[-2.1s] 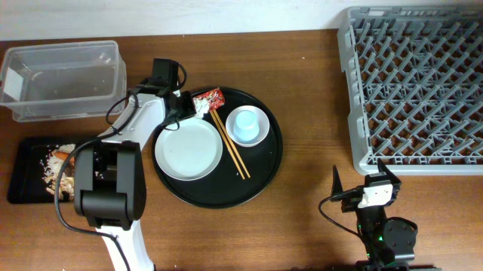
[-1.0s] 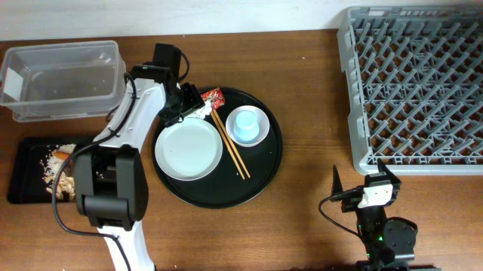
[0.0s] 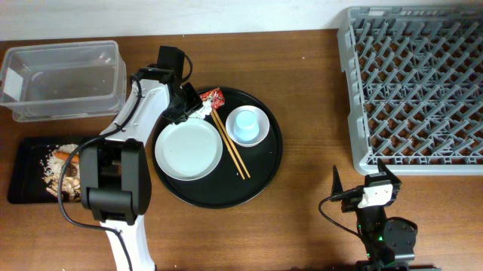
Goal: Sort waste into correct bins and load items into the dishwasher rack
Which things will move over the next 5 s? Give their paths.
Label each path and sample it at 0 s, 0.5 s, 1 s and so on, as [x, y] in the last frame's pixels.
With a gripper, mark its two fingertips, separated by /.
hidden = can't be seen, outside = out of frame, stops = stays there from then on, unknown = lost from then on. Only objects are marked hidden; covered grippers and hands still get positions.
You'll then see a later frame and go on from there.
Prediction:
crumpled white napkin: [195, 111] [195, 111] [195, 111] [195, 111] [189, 109] [160, 115] [112, 136] [71, 163] [65, 163] [82, 123] [82, 71]
left gripper: [202, 106]/[178, 123] [202, 107]/[179, 124] [202, 108]/[181, 126] [199, 110]/[184, 124] [190, 109]/[182, 117] [161, 111]/[155, 117] [111, 131]/[105, 137] [70, 155]/[64, 162] [65, 154]/[60, 160] [80, 116]/[74, 123] [83, 64]/[77, 69]

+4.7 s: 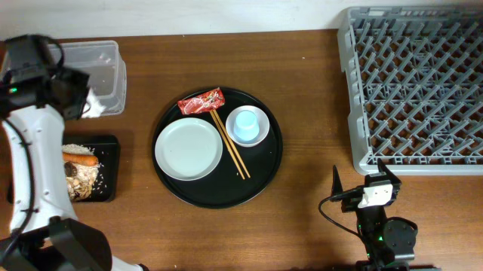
crumpled white napkin: [88, 106] [77, 47] [82, 69] [85, 83] stops
left gripper: [86, 101]/[80, 108] [82, 39]/[75, 44] [92, 45]/[79, 54] [120, 49]/[106, 62] [184, 47]/[180, 66] [203, 97]/[182, 99] [204, 110]/[185, 104] [204, 115]/[186, 106] [205, 115]/[188, 106] [206, 114]/[191, 105] [211, 116]/[197, 106]

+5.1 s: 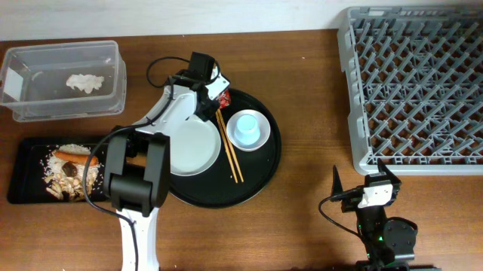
red snack wrapper: [208, 102] [208, 102] [208, 102] hidden hidden [207, 101] [204, 101] [199, 101] [199, 100] [202, 95] [190, 72]
left gripper: [212, 116]/[198, 106] [215, 117]/[202, 106] [221, 115]/[206, 104] [227, 112]/[212, 101] [230, 113]/[216, 101] [233, 115]/[220, 102] [231, 113]/[219, 100] [228, 109]/[218, 98] [226, 106]/[220, 99] [227, 99]/[222, 95] [211, 72]/[206, 68]

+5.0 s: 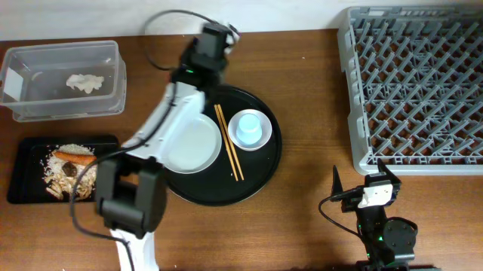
red snack wrapper: [190, 72] hidden [81, 90] [83, 101] hidden hidden hidden hidden hidden hidden hidden
left gripper: [211, 72]/[206, 68] [106, 63]/[100, 60] [82, 51]/[65, 62] [118, 45]/[101, 69] [157, 83]/[121, 110] [150, 90]/[114, 118] [137, 97]/[102, 126] [114, 102]/[84, 130] stops
right gripper: [335, 166]/[380, 160] [335, 166]/[380, 160] [335, 166]/[380, 160] [335, 166]/[380, 160] [335, 166]/[380, 160] [335, 166]/[380, 160] [335, 166]/[380, 160] [319, 184]/[355, 165] [307, 200]/[332, 162] [311, 143]/[337, 115] [270, 110]/[280, 86]

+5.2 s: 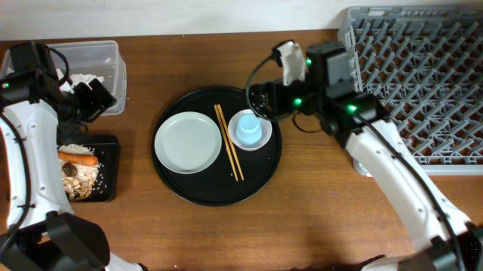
light blue cup: [249, 128] [249, 128] [249, 128] [249, 128] [249, 128] [249, 128] [250, 128] [251, 126] hidden [478, 112] [462, 128]
right gripper: [254, 114]/[252, 88] [232, 128]/[235, 103] [233, 134]/[240, 109] [235, 137]/[245, 111] [237, 138]/[247, 114] [238, 138]/[249, 116] [240, 137]/[251, 117] [286, 121]/[295, 101] [375, 92]/[381, 72] outside [461, 127]/[454, 104]

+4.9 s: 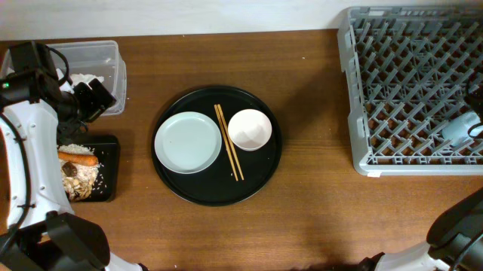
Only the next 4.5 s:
right gripper: [477, 126]/[468, 102] [399, 127]/[396, 112] [321, 128]/[325, 122] [260, 128]/[269, 129] [257, 132]/[270, 136] [255, 136]/[270, 142] [253, 137]/[269, 145] [253, 138]/[268, 146] [255, 139]/[267, 146] [257, 140]/[264, 145]

